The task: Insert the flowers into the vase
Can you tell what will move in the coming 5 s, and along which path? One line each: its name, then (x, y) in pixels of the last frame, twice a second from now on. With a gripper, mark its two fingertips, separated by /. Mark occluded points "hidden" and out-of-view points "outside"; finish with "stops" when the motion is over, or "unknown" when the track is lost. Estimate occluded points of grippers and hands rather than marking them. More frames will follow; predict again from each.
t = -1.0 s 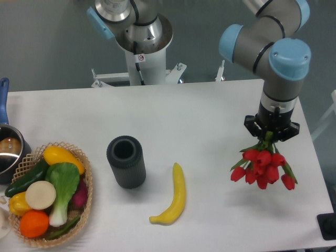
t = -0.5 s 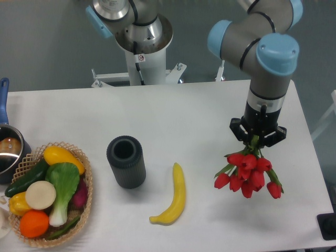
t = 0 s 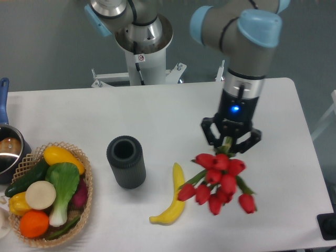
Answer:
red tulip bouquet: (218, 177) (170, 159) (123, 141) (114, 131) (106, 122) (100, 119) (98, 124) (108, 127) (112, 137) (119, 152) (122, 149)
gripper: (223, 159)/(223, 159) (171, 163)/(171, 163) (134, 139)/(134, 139) (117, 118)/(117, 118) (113, 118)/(113, 118) (108, 128)/(108, 128) (106, 130)/(106, 130) (116, 129)/(116, 129) (121, 140)/(117, 136) (135, 156)/(116, 135) (153, 156)/(127, 134)

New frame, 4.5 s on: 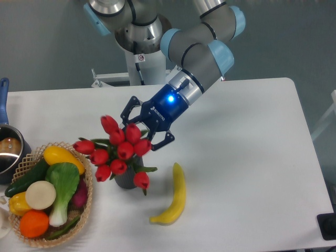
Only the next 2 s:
red tulip bouquet: (119, 152) (122, 149) (125, 146) stops
gripper: (135, 156)/(116, 135) (153, 156)/(127, 134) (167, 145)/(140, 129) (213, 135)/(183, 125) (270, 136)/(240, 130)

